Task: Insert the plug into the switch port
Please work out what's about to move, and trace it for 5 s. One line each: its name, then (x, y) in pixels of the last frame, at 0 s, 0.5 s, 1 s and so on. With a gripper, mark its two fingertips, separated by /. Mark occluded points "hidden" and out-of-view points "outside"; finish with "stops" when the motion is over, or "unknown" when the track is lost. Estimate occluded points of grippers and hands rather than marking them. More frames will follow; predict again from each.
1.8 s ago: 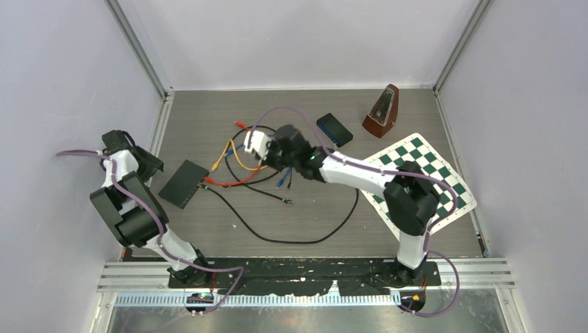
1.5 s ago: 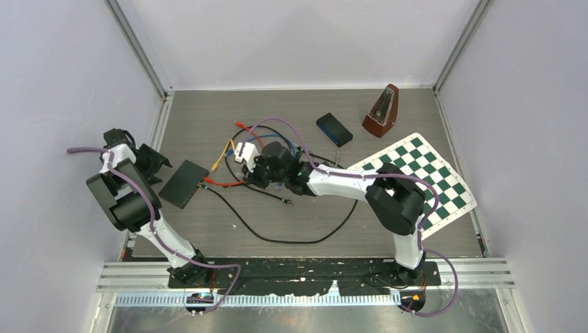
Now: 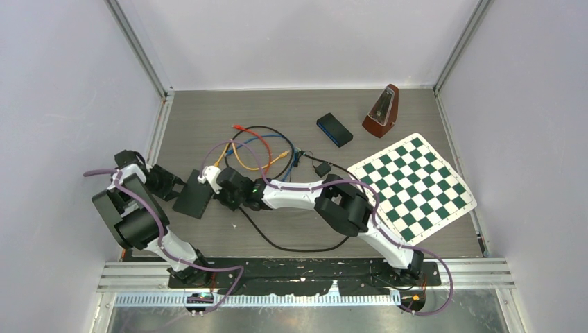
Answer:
robot's left gripper: (181, 193)/(185, 184) (181, 192)/(186, 183) (181, 191)/(186, 182) (182, 191)/(186, 182) (184, 191)/(188, 182) (184, 190)/(188, 182) (184, 188)/(188, 180) (186, 189)/(189, 181) (185, 186)/(187, 181) (182, 181)/(184, 178) (181, 176)/(182, 174)
robot's right gripper: (223, 202)/(224, 200) (219, 202)/(220, 201) (218, 203)/(219, 202) (218, 204)/(219, 202) (218, 203)/(219, 202) (218, 203)/(219, 201) (218, 201)/(218, 200) (218, 201)/(219, 200) (216, 200)/(216, 198) (211, 195)/(211, 194) (208, 193)/(209, 191)

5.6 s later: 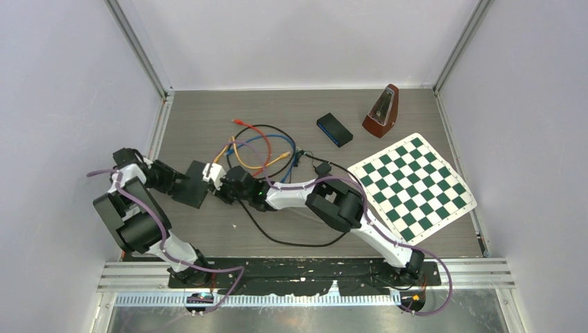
robot's left gripper: (184, 185)/(187, 177) (174, 179)/(177, 171) (178, 181)/(181, 173) (182, 181)/(185, 174) (179, 172)/(181, 168) (175, 165)/(180, 156) (181, 170)/(193, 154) (206, 171)/(227, 159) (214, 196)/(234, 186) (215, 194)/(236, 187) (209, 192)/(232, 186)
robot's right gripper: (214, 192)/(216, 189) (220, 177)/(224, 168) (219, 181)/(222, 175) (220, 189)/(222, 186) (215, 182)/(215, 181) (213, 185)/(216, 180) (224, 171)/(229, 163) (270, 144)/(279, 140) (283, 157)/(291, 156) (278, 177)/(282, 168) (280, 182)/(279, 172)

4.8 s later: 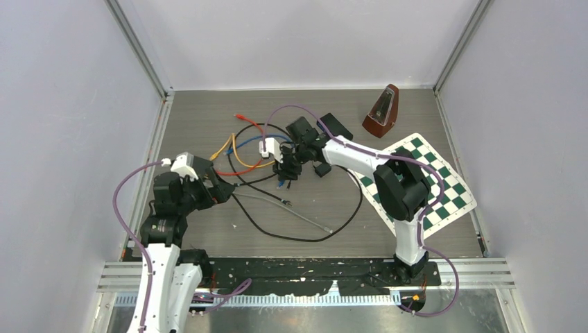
blue ethernet cable: (272, 151) (272, 151) (272, 151) (279, 151) (298, 158) (301, 146) (302, 169) (302, 186) stops
robot's left gripper: (211, 193)/(233, 186) (207, 192)/(230, 185) (206, 191)/(230, 185) (204, 194)/(228, 187) (213, 190)/(234, 186) (236, 178)/(249, 178) (251, 154)/(262, 179) (265, 163)/(269, 189) (275, 169)/(275, 190) (277, 175)/(275, 189) (277, 183)/(276, 186)
robot's right gripper: (279, 180)/(279, 170) (284, 186)/(281, 176) (285, 185)/(282, 179) (280, 174)/(280, 174) (284, 159)/(284, 158) (283, 126)/(283, 125) (290, 165)/(291, 165) (284, 180)/(284, 180) (283, 184)/(283, 183) stops

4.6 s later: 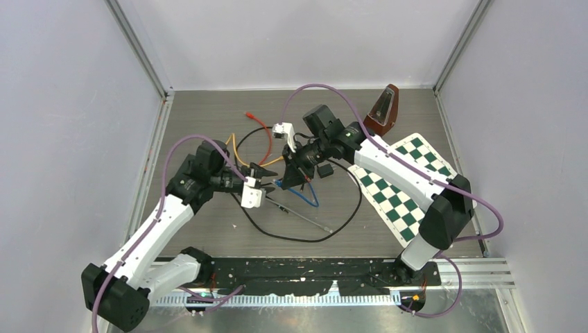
blue ethernet cable: (301, 190) (301, 188) (300, 187) (300, 185) (300, 184) (300, 183) (311, 168) (324, 146) (305, 171) (288, 193) (276, 203)
robot's left gripper: (278, 176)/(276, 189) (276, 183)/(276, 186) (275, 183)/(274, 187) (275, 183)/(275, 186) (276, 183)/(276, 187) (276, 184)/(276, 187) (270, 166)/(273, 199) (218, 134)/(247, 149) (173, 156)/(202, 147) (164, 183)/(183, 165) (160, 189)/(171, 173)
robot's right gripper: (283, 186)/(283, 186) (283, 187)/(285, 181) (296, 187)/(298, 170) (284, 191)/(284, 180) (283, 188)/(283, 181) (282, 185)/(282, 183) (296, 166)/(296, 164) (312, 103)/(313, 102) (288, 115)/(288, 113) (250, 189)/(251, 187) (230, 202)/(231, 201)

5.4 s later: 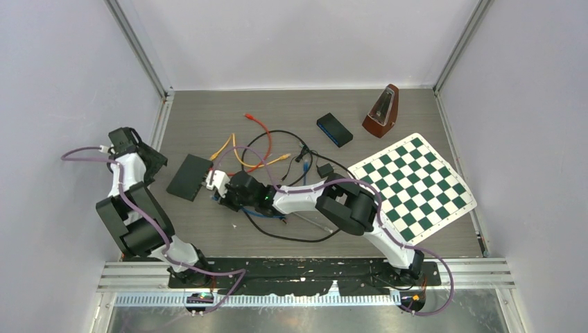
black network switch: (189, 178) (189, 178) (189, 178) (189, 178) (189, 178) (191, 178) (195, 180) (197, 181) stops
robot's left gripper: (154, 179)/(164, 165) (166, 183)/(172, 176) (175, 182)/(178, 178) (183, 183)/(185, 179) (164, 177)/(167, 173) (169, 178)/(171, 176) (175, 180)/(177, 178) (178, 182)/(180, 180) stops

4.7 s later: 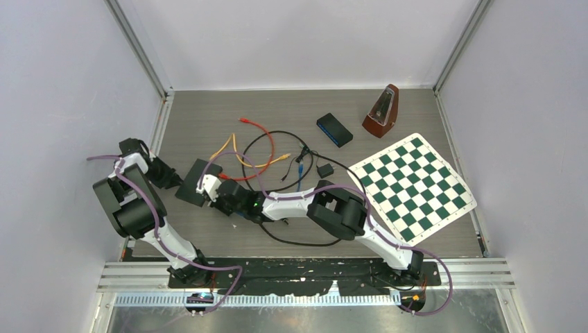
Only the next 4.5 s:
black network switch: (199, 182) (200, 184) (201, 184) (202, 185) (202, 185) (204, 184) (207, 181) (208, 179) (211, 177) (210, 174)
robot's right gripper: (215, 203)/(215, 202) (214, 205)/(215, 204) (214, 205)/(215, 203) (215, 204)/(216, 203) (216, 205)/(217, 204) (217, 204)/(217, 203) (218, 202)/(218, 200) (216, 199)/(217, 198) (223, 197)/(224, 196) (222, 192)/(223, 191)

